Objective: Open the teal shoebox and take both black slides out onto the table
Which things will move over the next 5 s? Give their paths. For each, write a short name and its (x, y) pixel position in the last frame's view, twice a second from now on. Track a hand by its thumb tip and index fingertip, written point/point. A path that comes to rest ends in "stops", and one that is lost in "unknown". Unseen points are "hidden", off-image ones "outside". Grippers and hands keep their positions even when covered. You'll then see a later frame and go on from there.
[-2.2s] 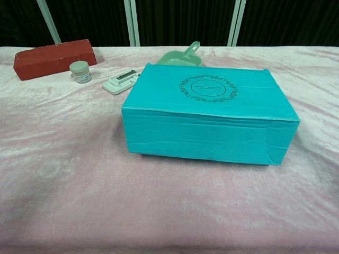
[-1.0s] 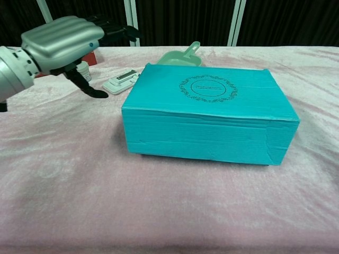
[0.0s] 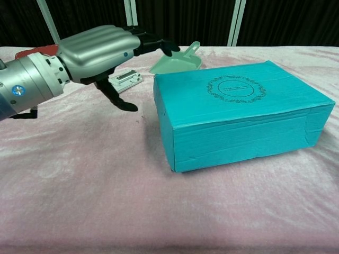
teal shoebox: (238, 112) (238, 112) (240, 112) (243, 103) (236, 85) (225, 87) (223, 93) stops
left robot hand: (138, 109)/(180, 50) (142, 115)/(180, 68) (159, 109)/(193, 72) (164, 89)/(184, 64) (159, 66)/(164, 36) (145, 47)/(145, 22) (128, 23)/(125, 13) (122, 36)/(118, 4) (185, 49)/(191, 8) (244, 81)/(256, 29) (247, 105)/(257, 52)

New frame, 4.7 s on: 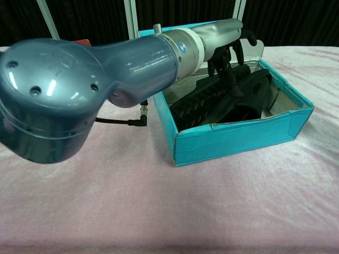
teal shoebox: (224, 94) (224, 94) (225, 94) (227, 94) (231, 97) stops
black slide sandal: (236, 106) (236, 106) (237, 107) (239, 102) (244, 88) (206, 51) (96, 40) (73, 90) (88, 99) stops
black slide sandal: (210, 100) (210, 100) (211, 101) (214, 101) (219, 104) (222, 106) stops
left robot hand: (242, 96)/(255, 45) (252, 112)/(259, 59) (253, 114)/(262, 71) (252, 97)/(260, 73) (250, 73)/(260, 60) (198, 33)/(212, 22) (82, 19)/(101, 4) (53, 81)/(73, 45) (18, 72)/(5, 26) outside outside
right robot hand: outside outside outside outside outside outside outside outside (278, 63)/(251, 11) (236, 86)/(203, 55) (242, 97)/(216, 74)

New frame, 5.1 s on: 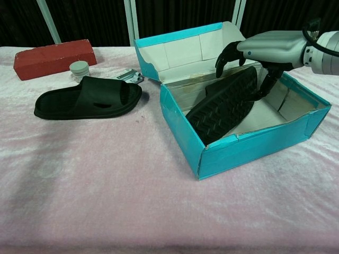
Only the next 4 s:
teal shoebox: (233, 98) (234, 99) (237, 101) (242, 107) (239, 109) (239, 109) (239, 109) (234, 110) (200, 113)
black slide sandal: (222, 106) (225, 107) (229, 110) (230, 104) (235, 71) (293, 28) (338, 51) (335, 76) (311, 75)
right robot hand: (243, 99)/(218, 77) (244, 104)/(224, 87) (244, 102)/(228, 90) (243, 87)/(231, 82) (255, 48)/(244, 44) (313, 0)/(297, 0) outside outside (326, 59)/(317, 54)

